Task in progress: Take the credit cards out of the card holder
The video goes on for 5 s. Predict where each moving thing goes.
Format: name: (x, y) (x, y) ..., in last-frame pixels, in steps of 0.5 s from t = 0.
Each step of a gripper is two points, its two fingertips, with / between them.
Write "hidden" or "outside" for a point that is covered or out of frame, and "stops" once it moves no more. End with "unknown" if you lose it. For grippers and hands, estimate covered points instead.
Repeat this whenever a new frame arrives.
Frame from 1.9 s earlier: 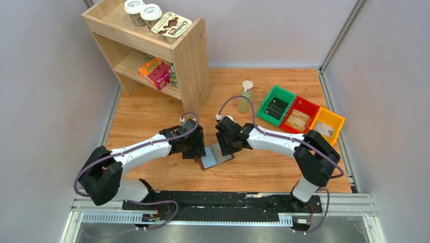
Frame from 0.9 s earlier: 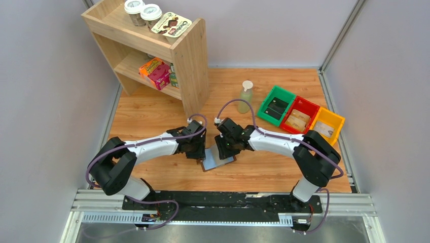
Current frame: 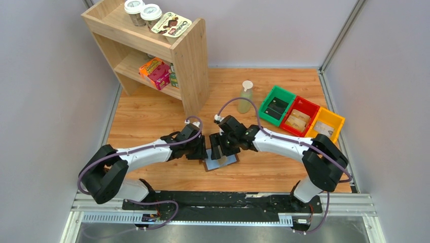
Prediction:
left gripper: (207, 157)/(204, 160) (205, 154)/(202, 158) (214, 149)/(206, 155) (218, 151)/(209, 155) (221, 152)/(212, 156) (220, 151)/(213, 154) (219, 150)/(215, 152) (215, 151)/(212, 154) (212, 153)/(208, 156) (213, 157)/(209, 159) (215, 156)/(211, 159)
right gripper: (213, 160)/(222, 157) (218, 156)/(226, 153) (230, 151)/(234, 150) (230, 152)/(234, 151) (228, 152)/(232, 152) (228, 152)/(232, 151) (227, 152)/(231, 151) stops

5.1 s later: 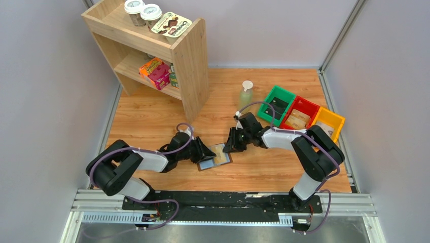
gold credit card: (220, 155) (220, 153) (220, 153) (219, 153) (217, 153) (213, 154) (207, 156) (202, 149) (207, 129) (214, 116) (218, 108)
left gripper: (216, 155)/(212, 158) (216, 152)/(212, 156) (217, 151)/(213, 155) (217, 152)/(213, 155) (214, 152)/(212, 154) (210, 154)/(208, 156) (204, 156)/(203, 157) (199, 150)/(198, 151) (205, 131)/(204, 133) (213, 119)/(212, 121) (216, 112)/(215, 114)
right gripper: (224, 152)/(228, 152) (223, 152)/(227, 152) (223, 152)/(227, 152) (222, 151)/(226, 151) (222, 151)/(226, 151) (222, 151)/(226, 151) (224, 150)/(228, 151) (227, 143)/(232, 145) (223, 131)/(229, 136) (218, 128)/(224, 133) (217, 120)/(220, 123)

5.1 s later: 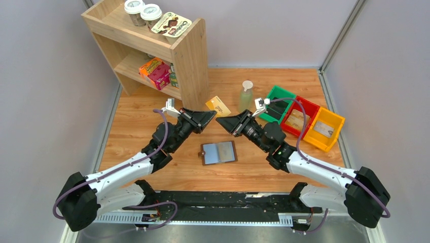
gold credit card: (218, 107) (220, 106) (255, 115) (279, 116) (298, 117) stops
left gripper: (217, 111)/(216, 113) (215, 114)/(213, 117) (204, 125)/(200, 129) (188, 126)/(186, 139) (171, 124)/(172, 147) (169, 123)/(170, 147) (172, 125)/(172, 147) (194, 140)/(187, 145) (205, 146)/(199, 149) (207, 153)/(201, 155) (206, 157)/(201, 159)
right gripper: (216, 119)/(219, 121) (219, 119)/(221, 121) (253, 123)/(255, 125) (276, 121)/(278, 123) (295, 118)/(297, 120) (294, 119)/(299, 123) (290, 112)/(300, 119) (243, 131)/(253, 135) (226, 144)/(234, 146) (221, 149)/(228, 150) (219, 150)/(227, 151)

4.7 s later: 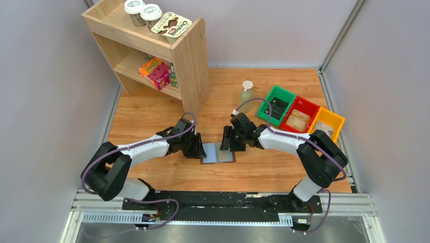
left gripper: (206, 156)/(201, 158) (206, 157)/(202, 160) (205, 157)/(201, 160) (200, 154)/(195, 158) (205, 149)/(200, 153) (215, 145)/(208, 150) (220, 146)/(212, 150) (222, 146)/(214, 150) (222, 144)/(216, 148) stops
right gripper: (221, 150)/(228, 150) (217, 150)/(226, 151) (205, 150)/(215, 150) (201, 151)/(211, 150) (211, 140)/(219, 141) (224, 142)/(229, 143) (226, 146)/(230, 146) stops

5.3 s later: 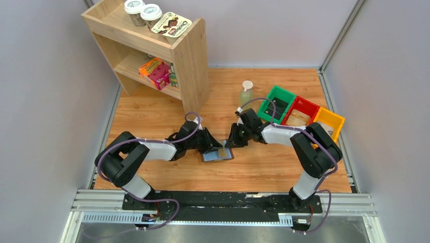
gold credit card: (222, 150) (221, 149) (216, 150) (208, 147) (205, 135) (209, 120) (215, 116) (221, 112) (258, 112) (295, 119) (298, 119)
left gripper: (222, 146)/(218, 149) (221, 146)/(217, 148) (215, 148)/(213, 149) (207, 146)/(205, 147) (205, 135)/(203, 137) (208, 121)/(207, 123) (207, 123)/(206, 126) (206, 125)/(204, 130) (193, 125)/(192, 137) (169, 122)/(173, 145) (159, 126)/(163, 148)
right gripper: (225, 146)/(229, 147) (225, 146)/(229, 147) (225, 147)/(229, 147) (224, 142)/(229, 143) (219, 134)/(226, 137) (212, 131)/(221, 139) (217, 126)/(223, 131) (223, 120)/(226, 123) (257, 118)/(259, 121) (294, 122)/(296, 124) (299, 112)/(303, 115)

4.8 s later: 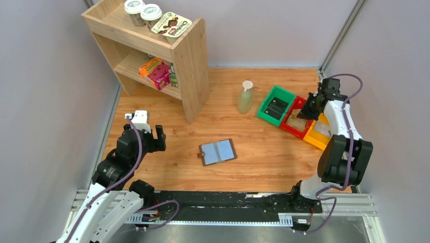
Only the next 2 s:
left gripper: (159, 126)/(163, 148) (157, 126)/(162, 148) (153, 127)/(159, 149) (136, 135)/(147, 137) (130, 144)/(142, 140)
right gripper: (297, 116)/(300, 118) (303, 104)/(310, 108) (311, 95)/(322, 101) (311, 135)/(322, 145) (306, 149)/(316, 158)

